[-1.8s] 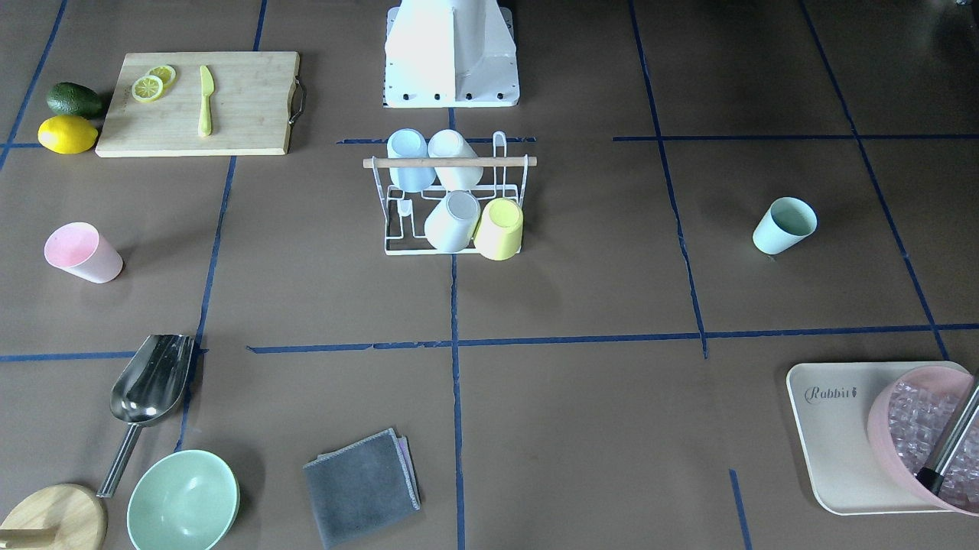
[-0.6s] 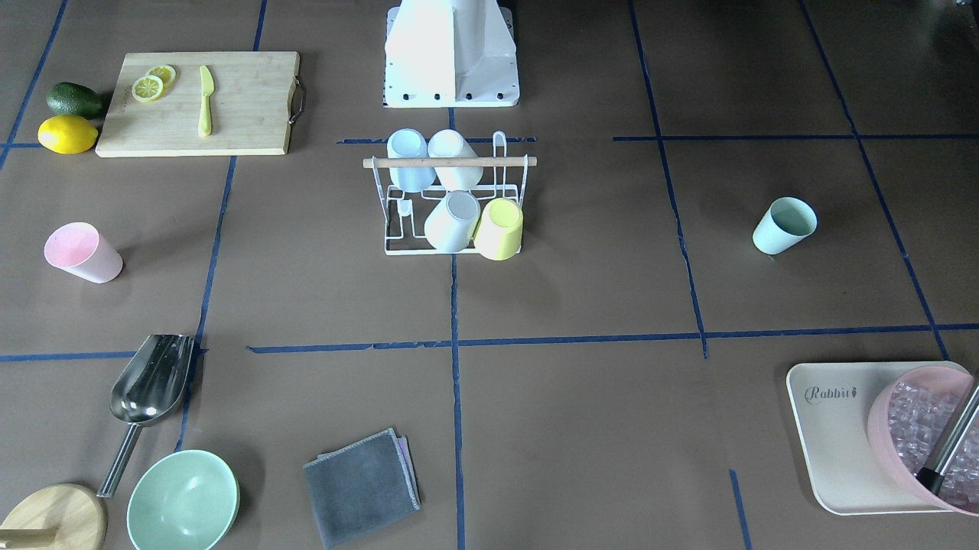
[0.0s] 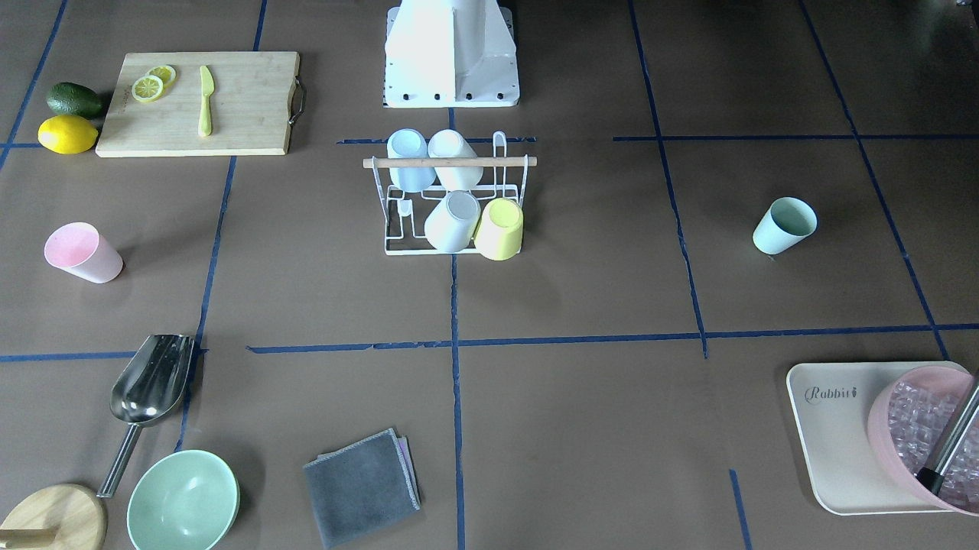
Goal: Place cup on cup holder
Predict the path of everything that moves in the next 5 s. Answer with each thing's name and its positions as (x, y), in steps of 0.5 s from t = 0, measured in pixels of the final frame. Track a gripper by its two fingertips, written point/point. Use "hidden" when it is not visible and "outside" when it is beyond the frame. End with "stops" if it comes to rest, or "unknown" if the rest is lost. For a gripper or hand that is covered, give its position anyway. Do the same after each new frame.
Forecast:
robot's left gripper: outside/(974, 249) (963, 270)/(893, 254) (894, 274)/(825, 256) (865, 260)/(798, 242) (835, 246)/(775, 226) (824, 262)/(767, 240) (817, 278)/(761, 258) (814, 273)/(759, 256) (809, 260)/(756, 247) (809, 252)/(757, 240) (811, 243)/(758, 233)
robot's right gripper: outside outside outside outside (38, 291)/outside (90, 291)/(31, 292) (93, 280)/(36, 284) (98, 275)/(41, 280) (106, 271)/(49, 276) (112, 267)/(56, 272) (128, 255)/(74, 263)

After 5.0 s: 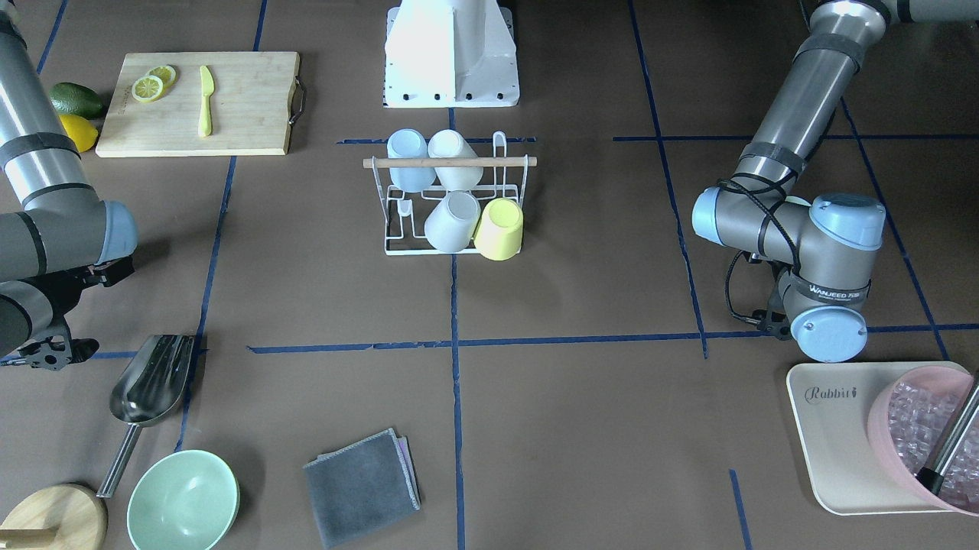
pink cup: hidden hidden hidden (46, 270) (37, 279) (21, 294) (32, 305) (59, 314) (86, 322) (157, 303) (278, 253)
mint green cup: hidden hidden hidden hidden hidden (699, 241) (684, 230) (660, 210) (635, 190) (596, 163) (541, 127)
robot's left gripper: (811, 244)/(758, 233) (812, 235)/(760, 227) (806, 230)/(757, 223) (791, 219)/(754, 216) (787, 218)/(748, 211) (745, 242)/(706, 222) (692, 252)/(657, 221) (639, 242)/(607, 207) (621, 210)/(595, 168) (595, 191)/(572, 146) (529, 156)/(511, 115)
robot's right gripper: (128, 256)/(73, 263) (127, 250)/(72, 259) (118, 248)/(78, 256) (104, 255)/(62, 265) (47, 269)/outside (40, 278)/outside (73, 306)/(28, 339) (113, 301)/(73, 342) (144, 311)/(104, 360) (220, 280)/(186, 332) (327, 236)/(300, 286)

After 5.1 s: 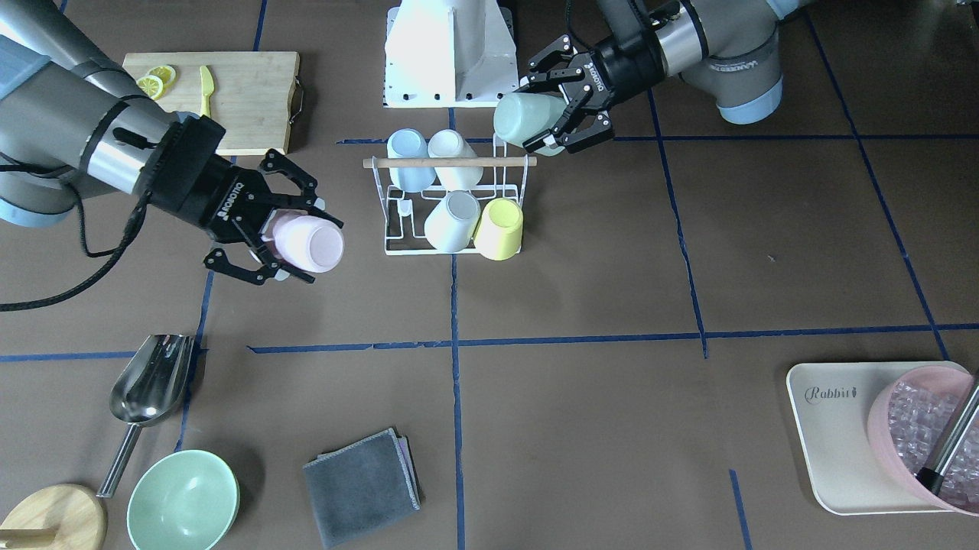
pink cup: (304, 241) (378, 205) (408, 190) (426, 180) (418, 181) (411, 195) (404, 223) stops
mint green cup: (529, 119) (510, 86) (506, 97) (503, 114) (501, 117) (501, 121) (502, 124) (501, 138) (500, 151) stops
robot's left gripper: (519, 147)/(502, 107) (495, 105)/(482, 66) (504, 124)/(489, 86) (494, 136)/(477, 98) (490, 137)/(473, 99) (491, 144)/(475, 108) (495, 149)/(478, 112) (498, 151)/(479, 110) (502, 150)/(480, 100) (498, 121)/(475, 68) (508, 118)/(470, 65)
robot's right gripper: (348, 228)/(322, 278) (417, 197)/(390, 244) (451, 182)/(429, 219) (458, 174)/(439, 208) (447, 173)/(429, 206) (442, 167)/(419, 209) (434, 169)/(408, 216) (405, 201)/(373, 253) (384, 224)/(348, 277) (329, 246)/(281, 299) (247, 265)/(182, 307)

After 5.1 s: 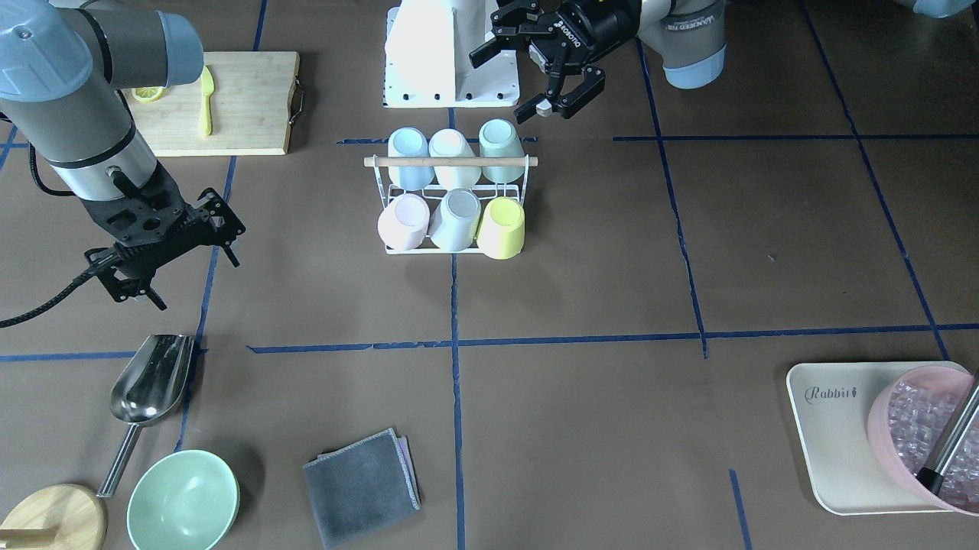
robot's left gripper: (511, 120)/(470, 68) (573, 150)/(519, 107) (669, 185)/(606, 150) (787, 238)/(724, 209) (907, 253)/(851, 236) outside/(938, 218) outside outside stops
robot's right gripper: (233, 266)/(166, 306) (172, 270)/(102, 303) (22, 269)/outside outside outside outside stops

